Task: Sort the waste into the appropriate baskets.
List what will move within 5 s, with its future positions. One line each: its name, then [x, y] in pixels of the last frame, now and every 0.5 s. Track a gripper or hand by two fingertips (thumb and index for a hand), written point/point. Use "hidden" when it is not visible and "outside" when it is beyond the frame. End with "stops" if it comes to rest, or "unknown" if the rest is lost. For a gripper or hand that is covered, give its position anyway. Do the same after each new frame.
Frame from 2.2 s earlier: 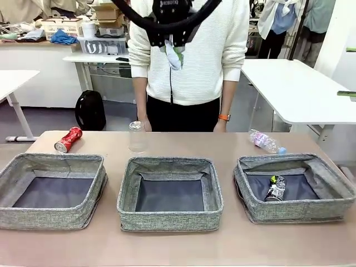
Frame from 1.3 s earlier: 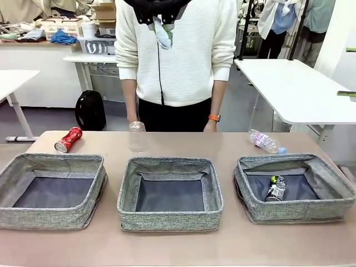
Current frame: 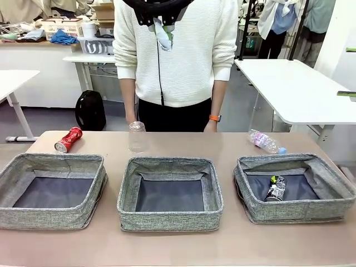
crumpled white tissue: [162, 34] [162, 34] [162, 34] [162, 34] [112, 37] [74, 78] [39, 129] [11, 170] [19, 191] [24, 205] [24, 205]
hand on the left: [137, 135]/[133, 143] [124, 128]/[115, 139] [111, 121]/[97, 135] [97, 115]/[78, 131] [97, 115]/[78, 131] [97, 115]/[79, 132] [97, 116]/[79, 134] [97, 117]/[79, 135] [96, 117]/[79, 134] [97, 116]/[81, 132] [117, 122]/[113, 129]
hand on the right: [204, 137]/[207, 145] [204, 138]/[208, 145] [204, 138]/[208, 146] [204, 138]/[208, 146] [205, 138]/[208, 146] [205, 139]/[209, 146] [205, 139]/[209, 147] [205, 139]/[208, 147] [203, 139]/[207, 147] [201, 139]/[205, 146] [196, 137]/[200, 145]
robot's left gripper: [168, 45]/[164, 45] [168, 45]/[164, 45] [168, 45]/[164, 45] [168, 45]/[164, 45] [123, 46]/[120, 45] [56, 87]/[52, 87] [22, 148]/[18, 148] [24, 147]/[16, 149] [33, 142]/[3, 148] [30, 161]/outside [53, 150]/[24, 161]

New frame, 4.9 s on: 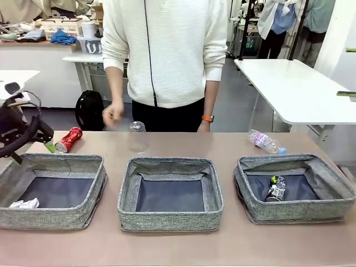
hand on the left: [115, 119]/[110, 127] [126, 132]/[122, 139] [128, 135]/[124, 143] [131, 135]/[127, 143] [137, 128]/[133, 133] [142, 117]/[138, 123] [145, 108]/[141, 121] stops
hand on the right: [197, 138]/[201, 146] [190, 136]/[194, 143] [190, 136]/[194, 143] [193, 136]/[197, 144] [197, 136]/[201, 144] [201, 137]/[205, 145] stops
robot's left gripper: [51, 152]/[21, 162] [71, 121]/[53, 141] [20, 74]/[40, 105] [10, 75]/[33, 107] [12, 75]/[34, 107] [11, 74]/[34, 106] [11, 74]/[34, 106] [11, 74]/[34, 106] [35, 105]/[46, 111] [38, 118]/[33, 101] [40, 116]/[33, 99]

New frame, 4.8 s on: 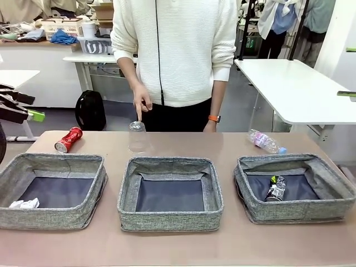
robot's left gripper: [41, 118]/[34, 101] [54, 125]/[54, 105] [80, 125]/[88, 111] [87, 119]/[93, 105] [91, 121]/[94, 109] [114, 128]/[116, 117] [122, 136]/[125, 126] [129, 140]/[132, 130] [136, 143]/[139, 133] [142, 145]/[144, 135] [143, 146]/[146, 137]

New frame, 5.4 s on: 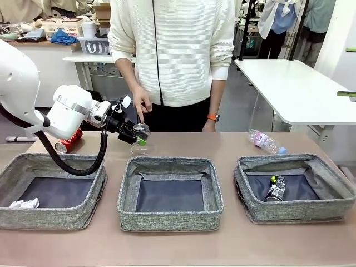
clear plastic cup: [141, 140] [142, 140] [142, 139] [121, 128] [96, 110] [87, 91] [85, 88] [99, 84] [108, 81] [119, 77] [141, 70]
hand on the left: [145, 110]/[142, 123] [144, 110]/[142, 123] [143, 111]/[141, 123] [139, 121]/[135, 131] [133, 132]/[128, 139] [126, 134]/[122, 141] [127, 135]/[123, 142] [140, 135]/[136, 143] [144, 135]/[140, 143] stops
hand on the right: [202, 137]/[206, 145] [201, 137]/[205, 144] [200, 136]/[204, 144] [196, 137]/[200, 144] [192, 137]/[196, 145] [191, 137]/[194, 145] [193, 138]/[197, 146] [204, 139]/[208, 147] [207, 140]/[211, 148] stops
robot's left gripper: [146, 144]/[147, 139] [147, 142]/[148, 141] [147, 141]/[147, 141] [137, 136]/[137, 135] [93, 112]/[94, 112] [94, 91]/[94, 91] [90, 94]/[90, 94] [106, 91]/[105, 91] [125, 89]/[124, 89] [129, 84]/[127, 84] [156, 76]/[154, 77]

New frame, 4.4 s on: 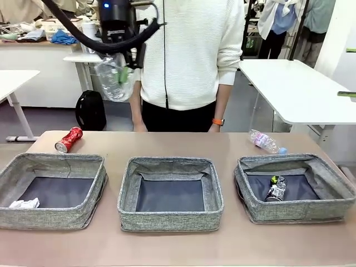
clear plastic cup: [115, 78] [136, 71] [154, 67] [156, 65] [152, 43] [153, 47] [153, 47] [153, 47] [153, 47] [154, 58] [155, 88]
hand on the left: [146, 135]/[142, 144] [146, 135]/[142, 144] [146, 135]/[142, 144] [145, 135]/[141, 144] [146, 135]/[141, 144] [145, 135]/[141, 144] [145, 135]/[141, 144] [148, 131]/[142, 138] [159, 127]/[154, 140] [165, 125]/[161, 141] [165, 125]/[161, 141]
robot's left gripper: [123, 85]/[121, 85] [153, 72]/[151, 73] [160, 73]/[157, 74] [162, 76]/[159, 77] [158, 52]/[155, 52] [159, 56]/[156, 56] stops

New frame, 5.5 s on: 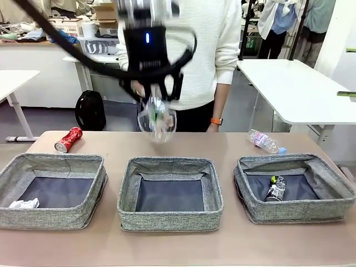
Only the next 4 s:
clear plastic cup: [157, 117] [154, 157] [157, 161] [162, 170] [167, 179] [168, 185] stops
hand on the left: [165, 125]/[161, 141] [164, 125]/[160, 141] [164, 125]/[160, 141] [163, 125]/[159, 141] [162, 125]/[157, 140] [153, 125]/[146, 133] [136, 132]/[131, 139] [128, 135]/[124, 142] [132, 135]/[128, 142]
hand on the right: [206, 140]/[210, 147] [206, 140]/[210, 147] [205, 140]/[209, 147] [205, 139]/[208, 147] [204, 139]/[208, 147] [197, 138]/[201, 146] [192, 137]/[196, 144] [191, 137]/[195, 145] [195, 138]/[199, 146]
robot's left gripper: [159, 112]/[157, 113] [156, 156]/[154, 157] [159, 161]/[157, 161] [164, 157]/[154, 160] [172, 151]/[146, 157] [183, 133]/[151, 142] [112, 91]/[104, 111] [28, 122]/[42, 145] [13, 103]/[31, 133]

